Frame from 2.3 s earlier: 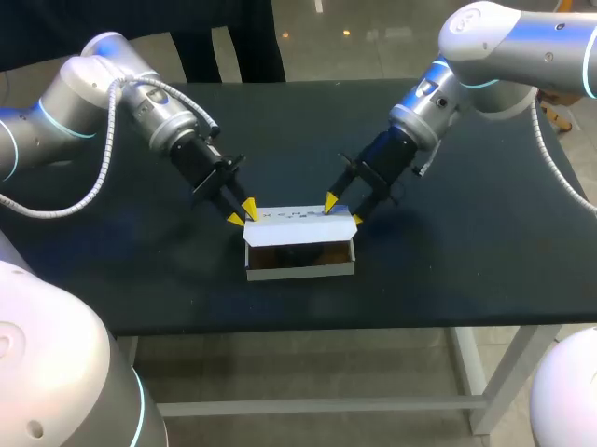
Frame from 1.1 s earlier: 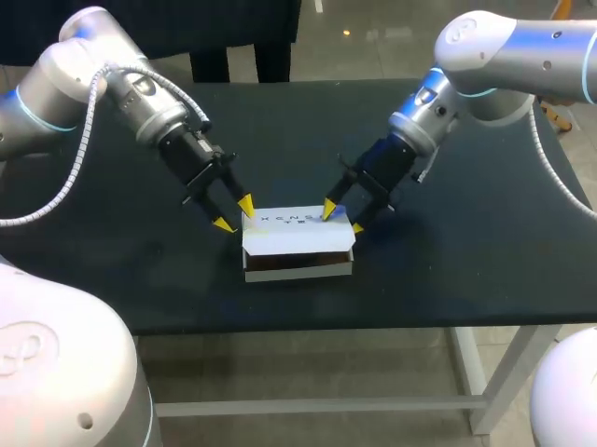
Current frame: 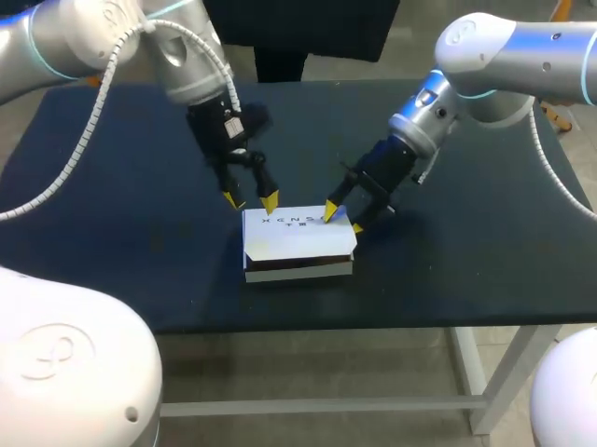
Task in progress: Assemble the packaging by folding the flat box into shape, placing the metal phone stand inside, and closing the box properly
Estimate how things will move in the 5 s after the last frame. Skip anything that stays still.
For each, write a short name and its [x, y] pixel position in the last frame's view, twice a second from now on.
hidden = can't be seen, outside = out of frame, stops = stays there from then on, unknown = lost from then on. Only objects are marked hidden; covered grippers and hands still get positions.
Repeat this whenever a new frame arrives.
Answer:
robot's left gripper: [253, 202] [259, 209] [263, 220] [259, 224] [261, 227] [263, 233] [268, 237] [268, 236] [268, 237] stops

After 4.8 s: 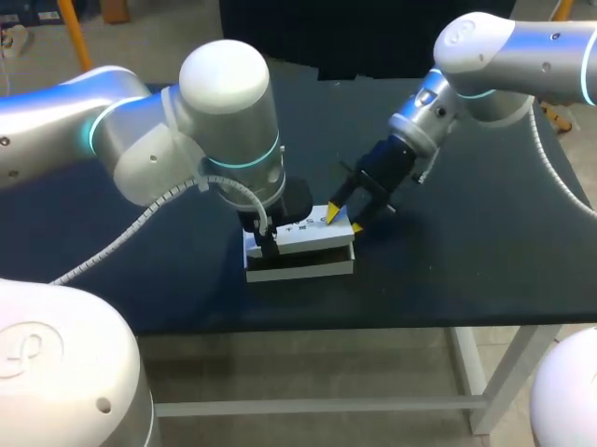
robot's left gripper: [268, 241] [268, 242] [268, 246] [268, 251] [269, 253] [270, 254] [270, 254] [270, 254] [269, 255] [263, 254] [260, 249]
robot's right gripper: [341, 227] [350, 228] [353, 230] [356, 230] [357, 227] [350, 234] [350, 243] stops

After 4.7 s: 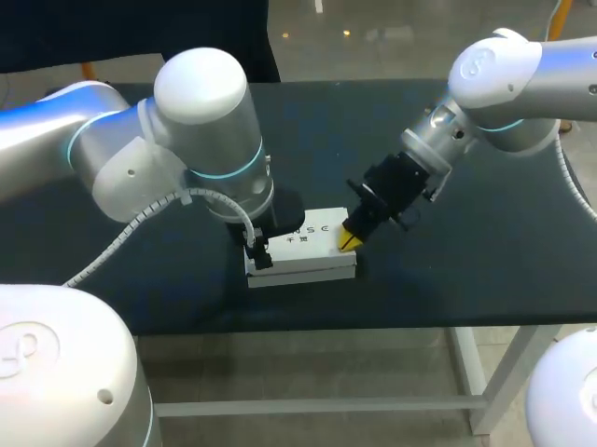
robot's right gripper: [347, 245] [347, 246] [346, 248] [348, 253] [349, 248] [353, 254] [356, 260] [354, 263] [353, 256] [355, 263] [357, 253]

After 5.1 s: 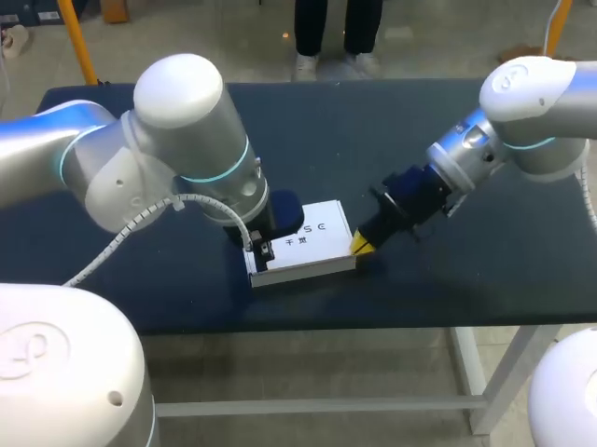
white cardboard box: [298, 243] [298, 243] [298, 243] [298, 243] [298, 243] [297, 242] [296, 235] [295, 223] [294, 209] [293, 194] [290, 177]
robot's left gripper: [268, 255] [277, 262] [281, 271] [292, 281] [316, 294] [317, 285] [309, 269] [305, 255] [303, 236] [297, 222] [296, 206]
robot's right gripper: [359, 250] [372, 224] [397, 208] [408, 198] [421, 193] [437, 191] [444, 194] [445, 190] [458, 182] stops

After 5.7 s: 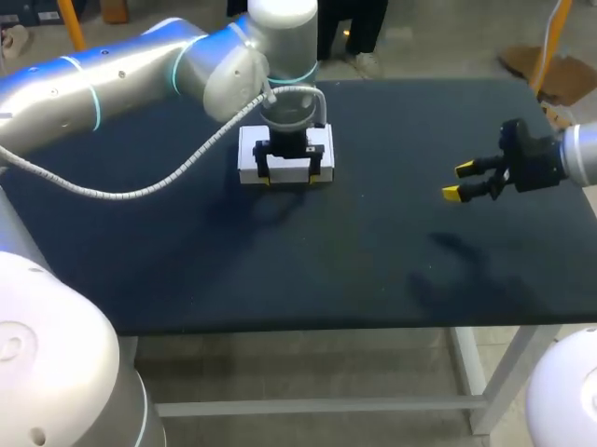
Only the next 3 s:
white cardboard box: [285, 155] [282, 142] [279, 129] [277, 124] [275, 120] stops
robot's left gripper: [288, 177] [282, 162] [279, 148] [272, 139] [280, 142] [270, 154] [250, 174]

